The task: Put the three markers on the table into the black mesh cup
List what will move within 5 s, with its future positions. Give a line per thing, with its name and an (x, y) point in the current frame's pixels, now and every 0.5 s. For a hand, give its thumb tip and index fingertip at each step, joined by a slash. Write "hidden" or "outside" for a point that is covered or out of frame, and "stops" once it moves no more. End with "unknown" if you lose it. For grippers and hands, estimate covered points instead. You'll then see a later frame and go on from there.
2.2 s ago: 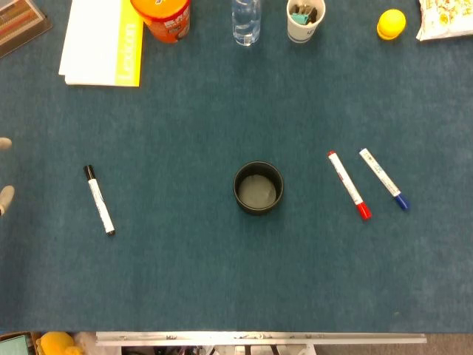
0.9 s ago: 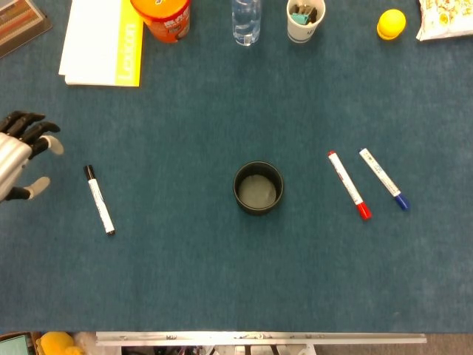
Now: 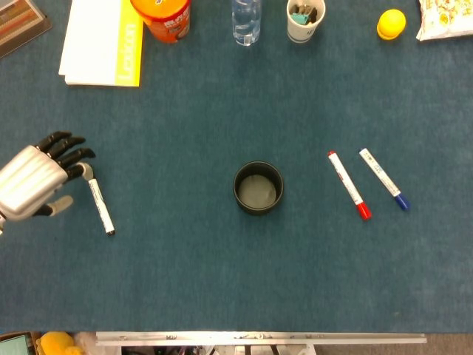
black-capped marker: (99, 200) (99, 200) (99, 200) (99, 200) (99, 200) (99, 200) (97, 201) (96, 201) (100, 197) (132, 187) (189, 188)
left robot hand: (70, 199)/(89, 177) (80, 213)/(95, 198) (88, 222)/(104, 212) (94, 226)/(111, 218) (98, 226)/(114, 219) (99, 226)/(115, 219) (101, 226)/(113, 222) (103, 226)/(112, 222) (110, 221)/(115, 213) (142, 205)/(141, 193) (196, 200)/(195, 186)

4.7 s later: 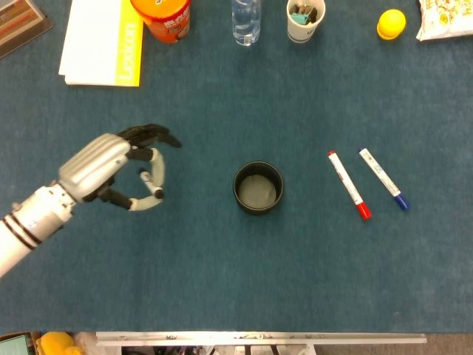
black-capped marker: (151, 183) (207, 190) (232, 189) (253, 185) (265, 184) (266, 190) stops
left robot hand: (160, 198)/(157, 186) (214, 200)/(212, 185) (240, 196)/(239, 181) (263, 191)/(261, 175) (279, 187)/(276, 172) (272, 189)/(295, 143) (195, 166)/(218, 118) (83, 152)/(90, 101) (26, 160)/(22, 110) (9, 169)/(1, 119) (8, 172)/(0, 123)
right robot hand: outside outside outside outside outside outside outside outside (446, 192)/(428, 166) (426, 196)/(403, 178) (393, 199)/(368, 192)

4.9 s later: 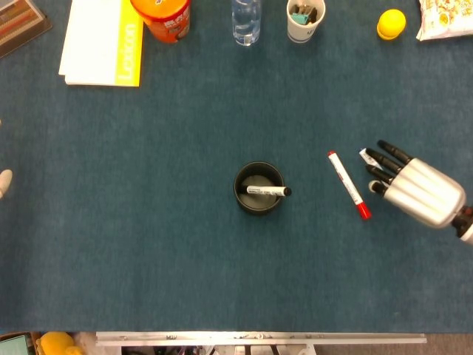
red-capped marker: (350, 185) (350, 185) (347, 185) (345, 186) (345, 186) (344, 185) (342, 185) (343, 184) (347, 179) (341, 162) (305, 178)
right robot hand: (399, 199)/(373, 190) (369, 201)/(347, 198) (362, 201)/(342, 199) (356, 200)/(338, 200) (356, 200)/(337, 199) (352, 199)/(333, 199) (349, 198)/(329, 198) (348, 197)/(331, 197) (349, 193)/(334, 190) (344, 179)/(336, 171) (309, 194)/(303, 184)

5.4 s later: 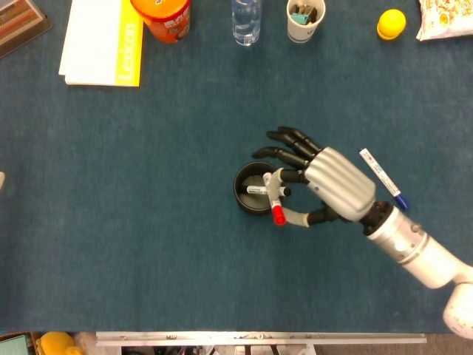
red-capped marker: (273, 197) (262, 200) (257, 196) stops
blue-capped marker: (384, 179) (384, 179) (384, 179) (384, 179) (384, 179) (384, 179) (384, 179) (380, 179) (375, 180) (373, 181) (370, 182)
right robot hand: (279, 212)/(273, 200) (270, 210)/(260, 191) (283, 193)/(261, 137) (353, 165)/(345, 152) (401, 177)/(389, 164) (414, 192)/(396, 178) (406, 193)/(386, 184) (393, 188)/(374, 182) (384, 187)/(367, 182) (379, 189)/(362, 188) (375, 191)/(358, 189)

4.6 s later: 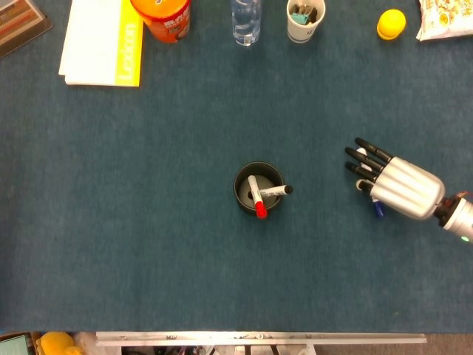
blue-capped marker: (371, 182) (370, 183) (373, 182) (373, 178) (359, 167) (323, 167) (283, 180) (263, 187) (259, 189) stops
right robot hand: (378, 190)/(361, 189) (375, 191)/(358, 189) (374, 191)/(360, 190) (372, 188)/(360, 186) (359, 179)/(351, 173) (325, 180)/(321, 169) (287, 191)/(281, 178) (266, 196)/(261, 182) (270, 191)/(255, 141) (335, 161)/(318, 109) outside

